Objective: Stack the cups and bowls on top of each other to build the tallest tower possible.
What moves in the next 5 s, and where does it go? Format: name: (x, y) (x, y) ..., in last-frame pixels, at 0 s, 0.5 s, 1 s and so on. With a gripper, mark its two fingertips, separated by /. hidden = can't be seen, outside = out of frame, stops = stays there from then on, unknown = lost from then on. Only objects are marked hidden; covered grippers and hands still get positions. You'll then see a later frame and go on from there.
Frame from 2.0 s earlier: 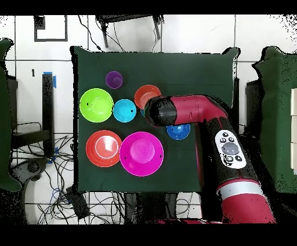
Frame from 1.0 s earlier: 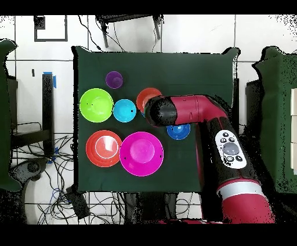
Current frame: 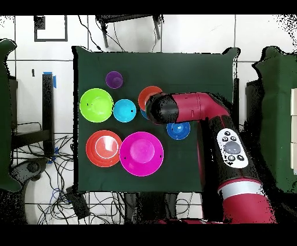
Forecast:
small red bowl: (151, 99) (153, 100) (154, 98) (152, 99) (149, 102) (148, 105) (150, 108) (149, 107) (149, 103) (150, 101) (152, 102)
gripper: (165, 98)/(165, 98) (166, 97)/(166, 97) (169, 94)/(169, 94) (166, 98)/(166, 98) (162, 102)/(162, 102) (161, 106)/(161, 106) (164, 108)/(164, 108) (162, 109)/(162, 109) (162, 103)/(162, 103) (163, 102)/(163, 102) (165, 103)/(165, 103)

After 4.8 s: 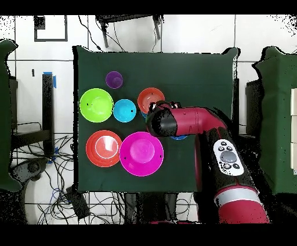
small red bowl: (151, 101) (154, 102) (158, 104) (158, 105) (157, 108) (156, 110) (155, 111) (155, 112) (156, 112) (160, 114) (169, 117)
gripper: (165, 103)/(165, 103) (168, 104)/(168, 104) (172, 106)/(172, 106) (171, 107)/(171, 107) (171, 109)/(171, 109) (170, 109)/(170, 109) (169, 110)/(169, 110) (168, 110)/(168, 110) (170, 111)/(170, 111) (169, 112)/(170, 112) (164, 113)/(173, 113)

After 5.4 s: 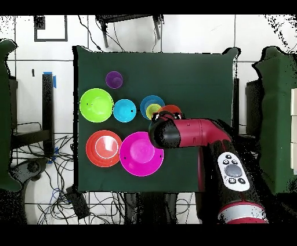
small red bowl: (169, 117) (169, 117) (168, 117) (165, 116) (165, 117) (165, 118) (164, 118) (162, 117) (160, 117) (161, 118) (160, 116)
gripper: (163, 113)/(173, 113) (163, 113)/(172, 113) (162, 113)/(171, 113) (156, 114)/(165, 113) (157, 115)/(166, 114) (158, 114)/(167, 114) (157, 114)/(166, 113) (154, 114)/(163, 113) (153, 113)/(162, 112) (155, 113)/(164, 113) (156, 112)/(165, 111)

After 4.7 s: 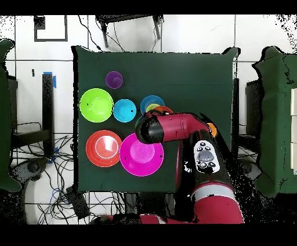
small red bowl: (161, 118) (159, 114) (158, 108) (158, 105) (159, 106) (158, 107) (157, 108) (158, 110) (161, 115) (162, 117) (162, 117)
gripper: (155, 113)/(164, 113) (156, 111)/(165, 110) (156, 104)/(165, 104) (154, 102)/(163, 101) (154, 103)/(163, 102) (154, 103)/(163, 102) (153, 104)/(162, 103) (153, 105)/(162, 105) (157, 109)/(166, 109) stops

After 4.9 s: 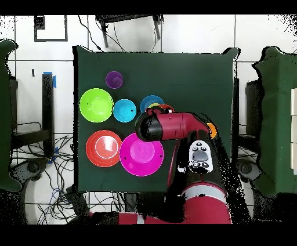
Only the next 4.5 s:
small red bowl: (162, 117) (162, 117) (159, 115) (155, 113) stops
gripper: (159, 109)/(168, 109) (159, 109)/(168, 109) (154, 109)/(163, 109) (147, 108)/(156, 108) (149, 108)/(158, 108) (157, 104)/(167, 104) (163, 99)/(173, 100) (161, 97)/(172, 98) (170, 96)/(181, 99) (170, 89)/(181, 91)

